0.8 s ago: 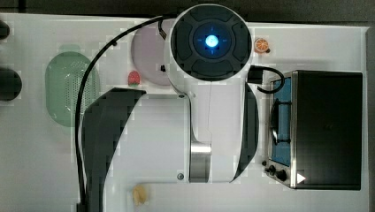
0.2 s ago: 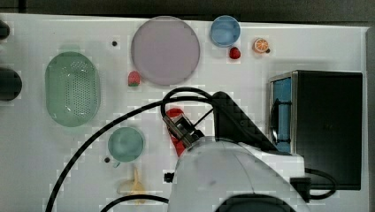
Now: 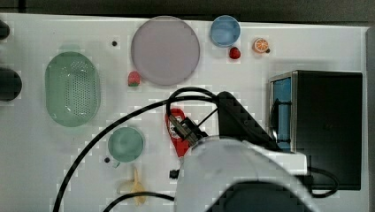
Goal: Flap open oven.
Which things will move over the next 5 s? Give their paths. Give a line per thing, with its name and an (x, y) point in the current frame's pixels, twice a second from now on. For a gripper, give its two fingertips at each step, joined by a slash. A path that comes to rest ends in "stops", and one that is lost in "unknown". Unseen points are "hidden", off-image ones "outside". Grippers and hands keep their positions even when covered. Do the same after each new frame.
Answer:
blue oven door with black handle: (281, 121) (281, 121) (281, 121) (281, 121) (281, 121) (281, 121) (281, 121) (281, 121) (281, 121) (267, 121) (256, 120)
gripper: (223, 166)/(195, 134) (213, 152)/(204, 141) (231, 144)/(221, 137) (268, 132)/(257, 127) (292, 127)/(282, 124) (293, 127)/(283, 125) (292, 127)/(281, 125) (292, 126)/(282, 125) (280, 124)/(271, 124) (262, 119)/(253, 120) (239, 121)/(231, 122)

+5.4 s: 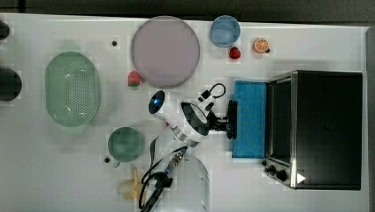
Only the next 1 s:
gripper: (230, 128)/(224, 129) (224, 127)/(217, 126) (198, 103)/(191, 97)

